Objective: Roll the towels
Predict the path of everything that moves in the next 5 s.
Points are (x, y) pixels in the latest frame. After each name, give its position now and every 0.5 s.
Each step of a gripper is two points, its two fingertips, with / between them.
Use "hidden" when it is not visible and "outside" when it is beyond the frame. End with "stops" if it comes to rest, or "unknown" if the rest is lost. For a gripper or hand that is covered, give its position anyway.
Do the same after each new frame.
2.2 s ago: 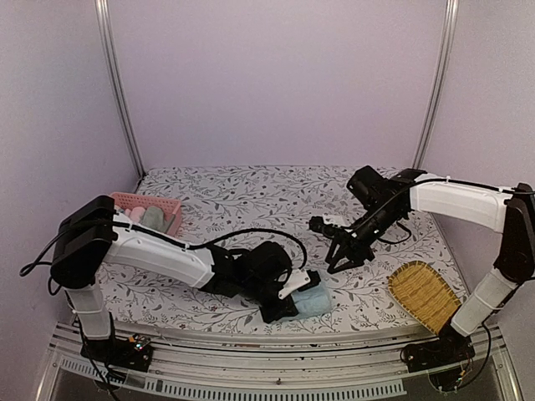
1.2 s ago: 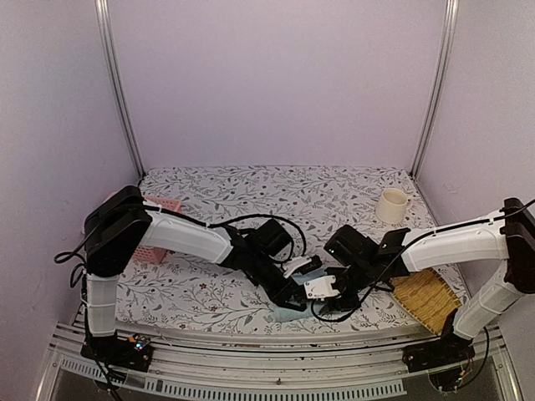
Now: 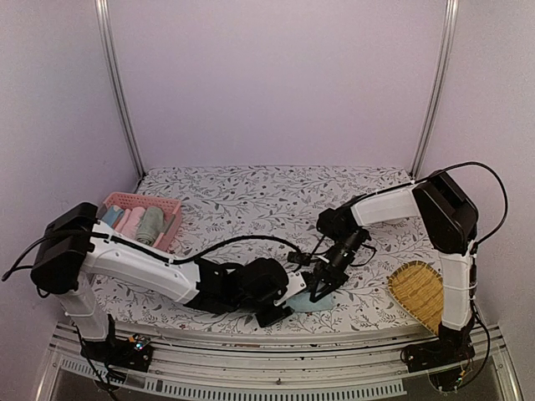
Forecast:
light blue towel: (301, 300) (302, 300) (303, 302) (311, 304) (310, 297) (311, 299) (309, 298) (304, 296) (304, 296) hidden hidden
robot's left gripper: (284, 294)/(292, 312) (292, 291)/(297, 311) (294, 300)/(296, 309) (301, 306)/(304, 312) (304, 305)/(307, 308) (306, 305)/(308, 308) (297, 299)/(302, 305) (262, 277)/(270, 287) (290, 291)/(298, 308) (300, 291)/(304, 310) (300, 291)/(302, 306)
robot's right gripper: (314, 301)/(313, 299) (314, 301)/(314, 299) (317, 298)/(316, 293) (341, 226)/(340, 213) (342, 284)/(338, 269) (329, 311)/(325, 294) (320, 305)/(318, 296) (316, 301)/(315, 294) (315, 298)/(314, 294) stops

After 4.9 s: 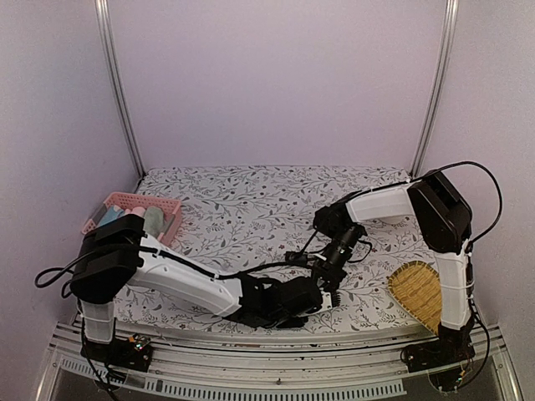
light blue towel: hidden hidden hidden (295, 283) (294, 285) (293, 288) (283, 286) (282, 291) (282, 292) (284, 292) hidden
robot's left gripper: (299, 290)/(302, 307) (300, 291)/(303, 302) (297, 285)/(301, 294) (293, 281)/(297, 287) (293, 283)/(296, 287) (292, 283)/(295, 286) (275, 275)/(282, 284) (249, 270)/(259, 284) (270, 283)/(279, 299) (278, 280)/(286, 298) (281, 283)/(286, 294)
robot's right gripper: (313, 300)/(312, 298) (322, 288)/(319, 280) (341, 272)/(340, 259) (340, 286)/(340, 269) (320, 290)/(317, 271) (313, 285)/(311, 267) (301, 282)/(299, 274) (300, 288)/(298, 282) (299, 290)/(298, 285) (300, 290)/(299, 285) (303, 290)/(301, 282)

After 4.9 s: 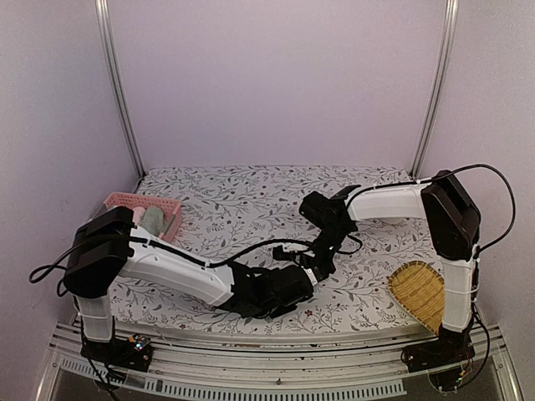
light blue towel: hidden hidden hidden (171, 223) (161, 220) (149, 215) (154, 217) (158, 221) (162, 221) (164, 218) (165, 217)
robot's left gripper: (281, 282)/(287, 296) (276, 287)/(277, 288) (238, 259)/(239, 260) (197, 224)/(198, 225) (150, 195)/(151, 195) (150, 204)/(151, 205) (155, 207)/(157, 208) (163, 212)/(164, 213) (164, 212)/(174, 214) (164, 202)/(179, 202) (144, 197)/(148, 197)
robot's right gripper: (303, 290)/(301, 283) (324, 276)/(323, 264) (342, 263)/(345, 248) (340, 261)/(346, 237) (339, 260)/(345, 237) (340, 264)/(347, 240) (341, 265)/(347, 242) (341, 268)/(347, 246) (341, 271)/(347, 249) stops

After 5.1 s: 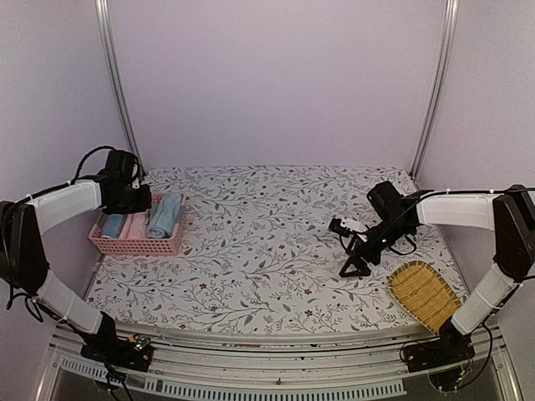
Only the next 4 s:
robot's left gripper: (145, 204)/(146, 204) (159, 222)/(159, 222) (173, 224)/(173, 224) (161, 209)/(166, 208) (166, 195)/(179, 192) (169, 211)/(180, 210) (160, 192)/(175, 189) (148, 158)/(164, 157) (141, 164)/(168, 169)
robot's right gripper: (341, 274)/(347, 253) (341, 277)/(347, 255) (341, 279)/(347, 258) (340, 282)/(346, 262) (340, 285)/(346, 264) (340, 286)/(346, 265) (340, 279)/(347, 257) (367, 174)/(386, 160) (392, 136)/(415, 132)

